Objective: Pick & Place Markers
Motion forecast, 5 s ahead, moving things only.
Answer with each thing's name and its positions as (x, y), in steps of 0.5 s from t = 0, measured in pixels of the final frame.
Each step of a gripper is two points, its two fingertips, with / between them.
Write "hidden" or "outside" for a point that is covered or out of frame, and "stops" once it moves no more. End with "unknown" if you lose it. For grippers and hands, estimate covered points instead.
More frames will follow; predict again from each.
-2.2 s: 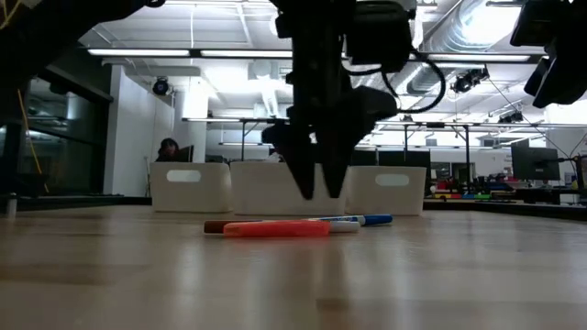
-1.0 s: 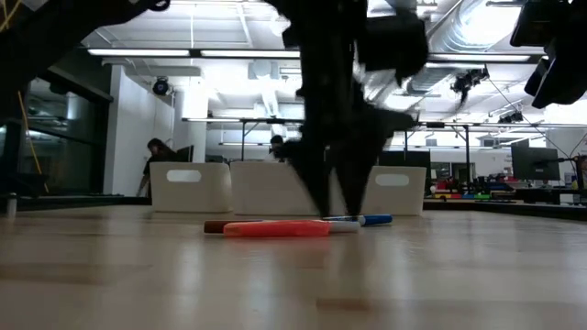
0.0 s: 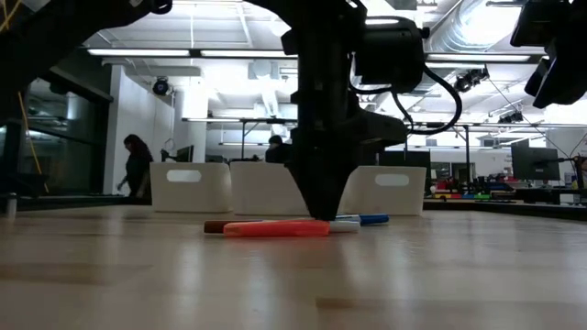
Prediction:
blue marker: (335, 220) (336, 218) (319, 175) (297, 121) (263, 134) (229, 148) (208, 159) (206, 162) hidden hidden hidden
robot's left gripper: (322, 231)/(327, 232) (327, 231)/(328, 231) (326, 167)/(328, 166) (287, 122)/(288, 122) (258, 116)/(259, 116) (182, 148)/(183, 148) (200, 158)/(202, 158) (199, 164)/(203, 165) (197, 163)/(205, 165) (207, 136)/(214, 137) (237, 119)/(244, 117)
robot's right gripper: (541, 106)/(541, 106) (540, 106)/(540, 106) (550, 112)/(550, 112) (561, 116)/(561, 116) stops

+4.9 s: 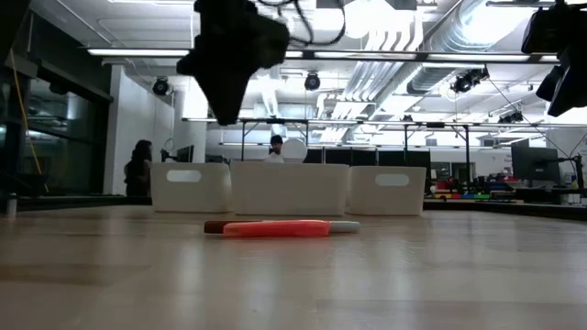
orange highlighter: (277, 228) (277, 228) (277, 228) (277, 228) (277, 228) (277, 228) (277, 228) (278, 229) (279, 230) (282, 230) (291, 187)
brown Expo marker: (282, 226) (282, 226) (282, 226) (282, 226) (282, 226) (280, 226) (273, 225) (269, 222) (269, 220) (270, 218) (272, 216)
robot's left gripper: (223, 125)/(230, 124) (258, 160)/(266, 158) (296, 176)/(314, 159) (300, 171)/(310, 159) (286, 211)/(296, 210) (287, 210)/(297, 210) (284, 223)/(294, 224) (277, 242)/(286, 249) (278, 245)/(278, 251) (276, 258)/(276, 260) (299, 202)/(299, 203)

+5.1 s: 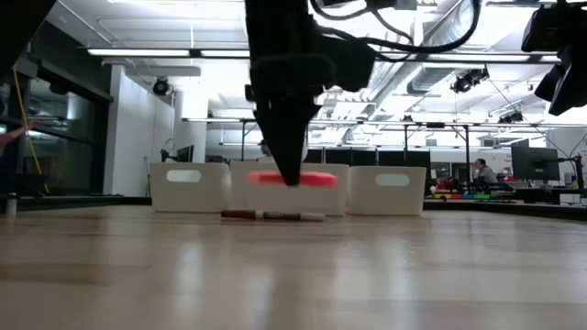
orange highlighter: (293, 179) (289, 147) (280, 154) (280, 162) hidden hidden hidden hidden hidden hidden hidden
brown Expo marker: (272, 215) (277, 214) (280, 213) (280, 213) (280, 213) (280, 213) (280, 213) (280, 213) (278, 213) (274, 213) (253, 212)
robot's left gripper: (295, 185)/(296, 186) (288, 148)/(289, 149) (278, 157)/(279, 157) (285, 156)/(288, 158) (306, 153)/(303, 153) (325, 169)/(323, 172) (316, 190)/(312, 196) (316, 201)/(312, 208) (315, 215)/(312, 221) (309, 217)/(305, 223) (300, 219)/(299, 220)

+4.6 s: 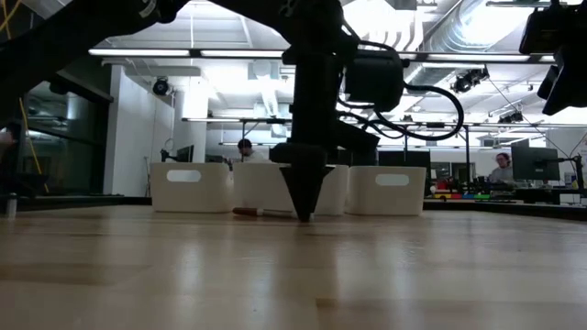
brown Expo marker: (273, 214) (248, 212) (246, 214) (236, 219) (231, 222) (230, 223) (229, 224) (243, 220) (258, 215) (268, 213) (268, 212)
robot's left gripper: (309, 217)/(304, 223) (296, 220)/(295, 220) (302, 222)/(302, 222) (303, 169)/(303, 169) (240, 187)/(240, 187) (222, 223)/(211, 232) (215, 245)/(206, 261) (235, 219)/(229, 237) (250, 193)/(249, 211) (264, 197)/(265, 210) (276, 206)/(276, 214)

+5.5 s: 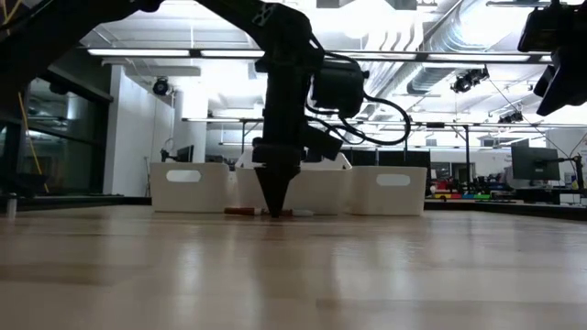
robot's left gripper: (278, 211)/(275, 217) (276, 200)/(274, 211) (287, 193)/(286, 206) (292, 194)/(293, 207) (293, 195)/(298, 207) (312, 153)/(324, 158) (296, 94)/(311, 88) (233, 68)/(249, 51) (176, 67)/(185, 48) (161, 69)/(165, 49) (159, 67)/(161, 47)
robot's right gripper: (544, 114)/(544, 114) (546, 114)/(546, 114) (545, 114)/(545, 114) (546, 114)/(546, 114) (540, 107)/(540, 107) (503, 82)/(503, 82) (465, 120)/(465, 120) (370, 144)/(370, 144) (279, 170)/(280, 167) (278, 193)/(281, 190) (284, 205)/(287, 201)

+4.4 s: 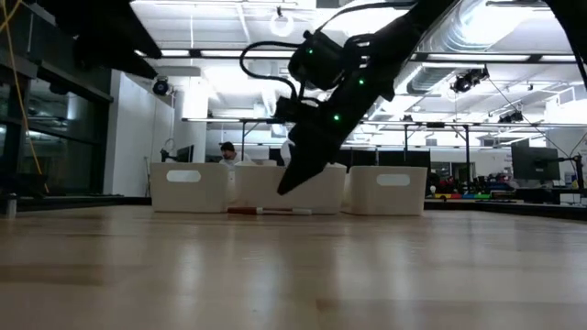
brown Expo marker: (270, 211) (270, 211) (270, 211) (270, 211) (265, 213) (264, 217) (269, 221) (276, 223) (282, 226) stops
robot's left gripper: (160, 73)/(165, 53) (159, 67)/(162, 47) (157, 68)/(159, 47) (156, 68)/(158, 47) (156, 68)/(157, 46) (138, 95)/(134, 76) (146, 124)/(142, 109) (146, 124)/(142, 109) (141, 126)/(137, 110) (141, 121)/(138, 104) (160, 113)/(161, 99)
robot's right gripper: (277, 193)/(281, 190) (282, 203)/(285, 199) (290, 215)/(292, 210) (287, 217)/(289, 212) (270, 192)/(273, 188) (272, 188)/(270, 186) (288, 200)/(282, 197) (331, 243)/(317, 236) (368, 270)/(351, 264) (358, 266)/(356, 265) (310, 199)/(309, 199)

